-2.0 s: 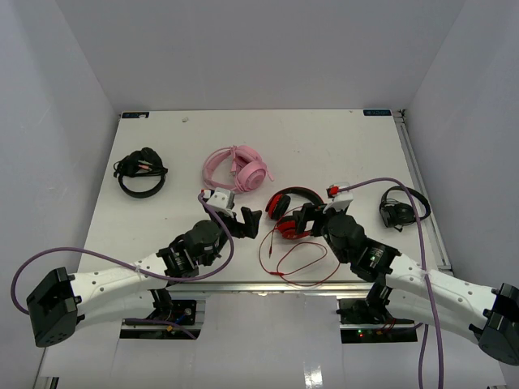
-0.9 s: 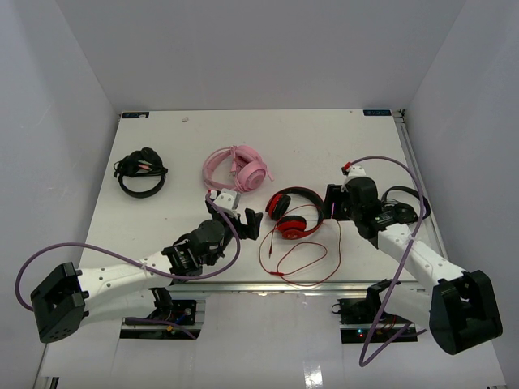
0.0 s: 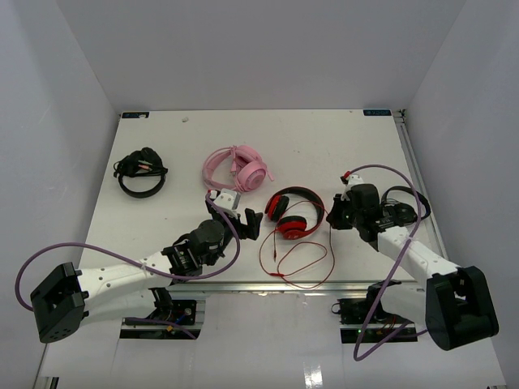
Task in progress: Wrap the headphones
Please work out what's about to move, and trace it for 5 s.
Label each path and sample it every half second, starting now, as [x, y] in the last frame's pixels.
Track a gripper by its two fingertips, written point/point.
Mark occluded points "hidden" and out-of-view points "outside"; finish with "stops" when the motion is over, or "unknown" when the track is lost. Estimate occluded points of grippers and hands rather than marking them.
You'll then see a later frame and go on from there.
red and black headphones: [294, 213] [294, 213] [294, 213] [294, 213] [294, 213] [292, 214] [290, 215] [290, 205] [281, 192] [277, 203] [275, 202]
red headphone cable: [297, 251] [294, 247] [301, 245] [312, 249] [318, 252] stops
robot's left gripper: [236, 205]/[261, 213] [236, 205]/[261, 214] [244, 201]/[268, 208] [267, 195]/[290, 205] [299, 203]/[315, 219] [306, 223]/[317, 239] [308, 228]/[313, 235] [315, 224]/[316, 226] [305, 199]/[307, 201] [296, 215]/[298, 216] [298, 208]/[299, 209]
robot's right gripper: [328, 218]/[328, 218] [313, 204]/[313, 204] [346, 205]/[346, 205] [375, 221]/[375, 221] [376, 221]/[388, 233] [379, 217]/[391, 228] [379, 216]/[391, 227] [359, 209]/[373, 215] [328, 203]/[342, 199] [313, 210]/[324, 198] [315, 212]/[326, 199]

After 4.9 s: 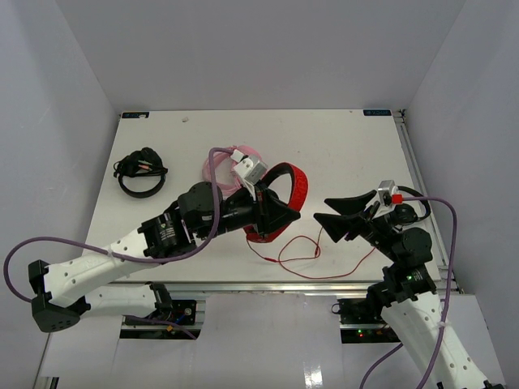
red and black headphones: [277, 202] [262, 207] [250, 211] [255, 218] [261, 218] [266, 219] [271, 220] [282, 241] [285, 256] [284, 263] [290, 267]
red headphone cable: [317, 251] [316, 251] [315, 251] [315, 251] [317, 251] [318, 251] [319, 251] [318, 254] [320, 258] [320, 259] [323, 260]
robot's left gripper: [298, 210]/[299, 212] [287, 200]/[289, 201] [284, 217]/[285, 218] [288, 226]/[289, 227] [290, 230]/[292, 231] [295, 226]/[297, 227] [285, 222]/[302, 236] [265, 203]/[284, 222] [280, 212]/[291, 234] [284, 216]/[290, 236] [290, 227]/[291, 232]
robot's right gripper: [315, 212]/[325, 199] [331, 184]/[343, 182] [308, 178]/[322, 180] [281, 200]/[299, 199] [275, 209]/[291, 209] [279, 210]/[285, 210] [284, 211]/[291, 211] [291, 225]/[297, 223] [292, 240]/[295, 236] [292, 245]/[295, 240] [292, 247]/[294, 242]

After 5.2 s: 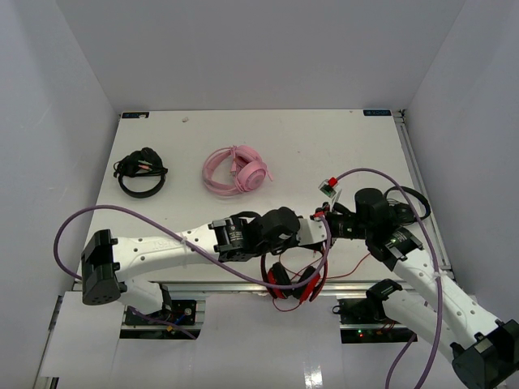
red and black headphones: [294, 269] [297, 256] [282, 229] [245, 174] [235, 144] [228, 144] [219, 143] [210, 142] [208, 145] [229, 192] [243, 235]
red headphone cable: [324, 262] [328, 260] [328, 254] [322, 237] [319, 226] [313, 224] [311, 224] [310, 223] [308, 225] [310, 238] [308, 230]
robot's left gripper: [289, 229]/[290, 231] [283, 221]/[284, 223] [250, 212]/[252, 213] [209, 160]/[210, 160] [200, 145]/[202, 144] [192, 143]/[194, 143] [176, 139]/[178, 138] [176, 141]/[178, 140] [176, 144]/[177, 143] [217, 175]/[218, 176] [241, 227]/[242, 228]
robot's right gripper: [292, 241]/[298, 236] [301, 221]/[313, 215] [307, 198]/[329, 191] [299, 210]/[316, 195] [286, 210]/[300, 193] [281, 210]/[296, 194] [273, 217]/[285, 200] [265, 232]/[272, 220] [268, 237]/[269, 235] [267, 232]/[267, 232] [261, 190]/[261, 190]

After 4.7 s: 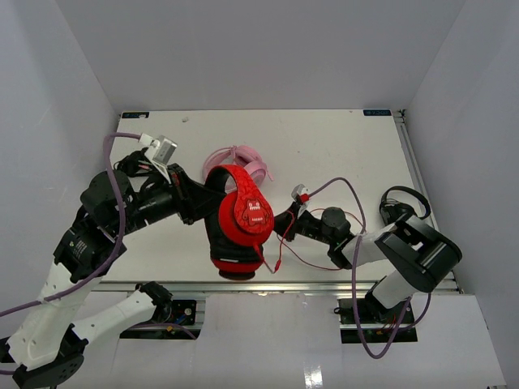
red and black headphones: [238, 222] [246, 242] [254, 257] [266, 249] [259, 236] [257, 215] [253, 189] [251, 171] [248, 168] [246, 171] [245, 175]
red headphone cable: [311, 243] [306, 224] [302, 205] [302, 196] [303, 208] [303, 211] [296, 218] [292, 222] stops
robot's left gripper: [228, 193]/[229, 194] [243, 231]/[244, 232] [249, 236]/[250, 237] [248, 233]/[250, 234] [231, 227]/[232, 227] [226, 209]/[227, 209] [218, 194]/[220, 194] [221, 182]/[223, 181] [216, 177]/[217, 176] [222, 181]/[223, 181] [227, 184]/[228, 184]
robot's right gripper: [264, 221]/[264, 221] [263, 177]/[263, 177] [274, 142]/[274, 142] [277, 130]/[277, 130] [272, 155]/[272, 155] [268, 191]/[268, 191] [258, 224]/[258, 224] [250, 239]/[250, 239] [263, 243]/[263, 243] [265, 238]/[265, 238] [264, 237]/[264, 237]

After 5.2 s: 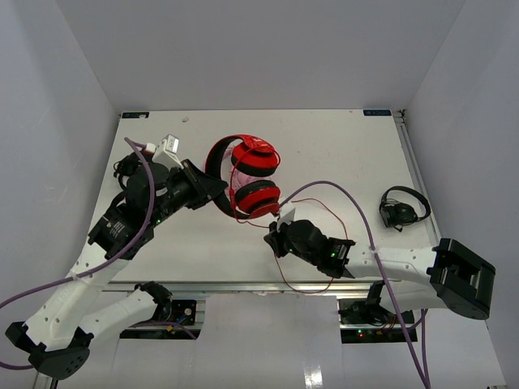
red and black headphones: [245, 177] [244, 173] [217, 156] [204, 153] [243, 203] [246, 242] [250, 238] [249, 241] [271, 250] [274, 249] [262, 244]
red headphone cable: [289, 224] [290, 224] [286, 211] [313, 205] [317, 230] [311, 222] [307, 221] [304, 217] [305, 196] [305, 190] [302, 195]
robot's left gripper: [225, 184]/[226, 183] [220, 180]/[221, 180] [180, 168]/[181, 167] [168, 166]/[170, 165] [232, 193]/[233, 193] [249, 222]/[249, 223] [255, 214]/[256, 215] [260, 214]/[261, 215] [264, 234]/[265, 234] [252, 236]/[253, 237] [229, 232]/[230, 233]
robot's right gripper: [264, 237]/[264, 237] [266, 235]/[266, 235] [300, 217]/[300, 217] [343, 201]/[343, 201] [326, 192]/[326, 192] [305, 174]/[305, 174] [283, 176]/[283, 176] [269, 176]/[269, 176] [285, 131]/[285, 131] [297, 131]/[297, 131] [284, 141]/[284, 141]

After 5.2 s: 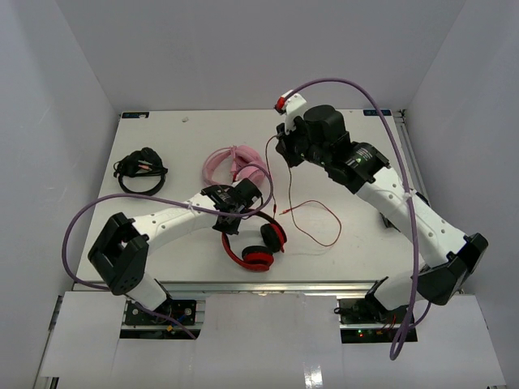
red and black headphones: [255, 241] [255, 226] [254, 212] [257, 190] [257, 173] [253, 168] [256, 170] [252, 174] [252, 187] [255, 206] [255, 222]
red headphone cable: [299, 199] [299, 201] [302, 215] [290, 223] [287, 220] [289, 217] [288, 218] [289, 222] [292, 231] [296, 237] [299, 241]
robot's left gripper: [223, 229]/[225, 230] [224, 221]/[225, 221] [222, 210]/[224, 210] [229, 196]/[231, 195] [229, 186]/[230, 186] [232, 183]/[233, 182] [237, 184]/[239, 183] [234, 182]/[235, 182] [235, 191]/[236, 190] [244, 203]/[245, 203] [250, 219]/[250, 220]
robot's right gripper: [277, 147]/[277, 147] [278, 150]/[278, 150] [262, 186]/[262, 186] [238, 229]/[238, 229] [257, 252]/[257, 252] [267, 246]/[267, 246] [269, 242]/[269, 242] [284, 230]/[284, 230] [290, 224]/[290, 224] [298, 216]/[298, 216] [298, 196]/[298, 196]

